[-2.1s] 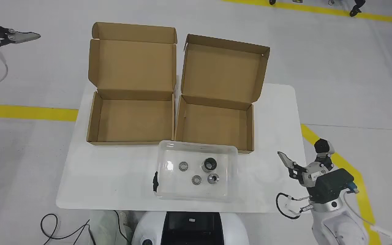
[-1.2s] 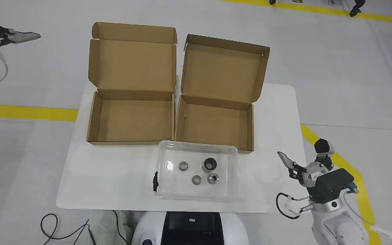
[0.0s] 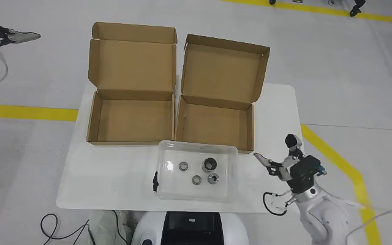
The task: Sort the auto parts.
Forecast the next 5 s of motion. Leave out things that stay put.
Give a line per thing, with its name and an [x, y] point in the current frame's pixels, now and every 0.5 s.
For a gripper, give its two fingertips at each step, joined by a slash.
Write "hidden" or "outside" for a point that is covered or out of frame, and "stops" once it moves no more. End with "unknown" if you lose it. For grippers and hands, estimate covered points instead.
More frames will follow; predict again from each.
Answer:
large splined metal sleeve: [209, 165] [209, 165] [209, 165] [209, 165] [209, 165] hidden hidden hidden hidden [209, 165] [201, 161]
robot's right gripper: [254, 155]/[290, 134] [228, 158]/[256, 130] [220, 164]/[242, 132] [218, 164]/[240, 132] [202, 181]/[211, 140] [198, 188]/[204, 152] [200, 186]/[208, 153] [205, 179]/[214, 152] [204, 179]/[213, 152] [205, 170]/[209, 159] [200, 167]/[204, 155]

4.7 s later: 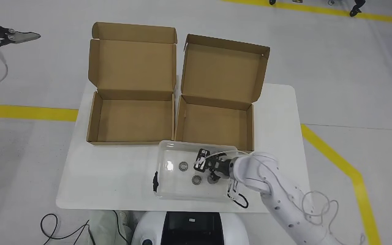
large splined metal sleeve: [209, 165] [196, 159] [187, 147] [190, 127] [194, 111] [195, 101] [197, 103] [200, 109] [198, 120] [198, 123] [199, 123]
robot's right gripper: [204, 170]/[208, 158] [196, 166]/[199, 153] [182, 157]/[185, 142] [187, 138]/[192, 120] [192, 120]/[198, 98] [191, 118]/[198, 93] [195, 116]/[200, 93] [200, 120]/[205, 101] [192, 130]/[197, 114] [195, 132]/[200, 119] [195, 125]/[200, 115]

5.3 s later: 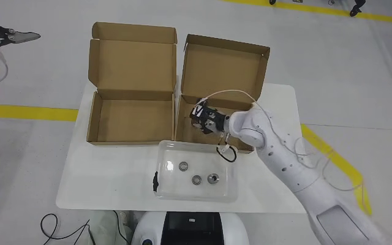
robot's right gripper: [194, 125]/[199, 115] [194, 127]/[199, 118] [192, 131]/[200, 115] [185, 131]/[196, 105] [187, 158]/[194, 130] [202, 184]/[207, 153] [207, 190]/[212, 164] [210, 190]/[215, 167] [211, 190]/[216, 169] [210, 183]/[212, 176] [203, 176]/[204, 169]

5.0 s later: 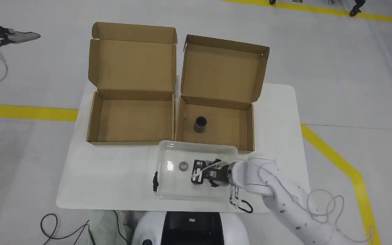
small splined metal cylinder: hidden [189, 149] [177, 137] [168, 112] [168, 93] [169, 81] [172, 94] [178, 108] [194, 116] [210, 123] [216, 125]
robot's right gripper: [203, 176]/[204, 169] [189, 160]/[190, 153] [175, 145]/[176, 136] [164, 121]/[166, 110] [164, 101]/[167, 88] [167, 93]/[170, 79] [164, 105]/[166, 93] [174, 115]/[176, 105] [191, 123]/[194, 115] [207, 127]/[210, 121] [216, 129]/[220, 124]

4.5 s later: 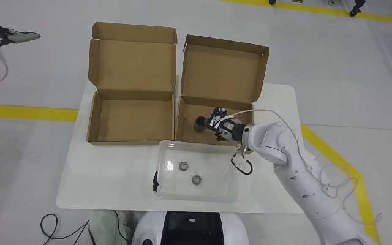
small splined metal cylinder: [210, 123] [216, 125] [219, 126] stops
robot's right gripper: [207, 127]/[210, 121] [216, 129]/[220, 124] [215, 129]/[219, 124] [211, 132]/[220, 121] [204, 135]/[219, 112] [189, 147]/[199, 120] [181, 168]/[185, 141] [179, 178]/[181, 156] [176, 183]/[179, 148] [177, 186]/[180, 145] [175, 182]/[177, 153]

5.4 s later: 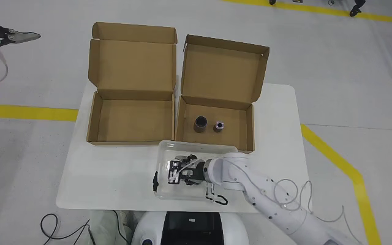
small metal bearing: hidden hidden hidden hidden hidden [170, 148] [164, 127] [157, 107] [154, 97] [155, 102] [157, 111]
robot's right gripper: [176, 181]/[179, 158] [179, 181]/[182, 159] [179, 178]/[182, 159] [179, 170]/[180, 164] [173, 166]/[174, 159] [166, 156]/[168, 149] [159, 134]/[161, 126] [152, 114]/[155, 104] [149, 103]/[151, 92] [149, 109]/[152, 99] [153, 117]/[155, 109]

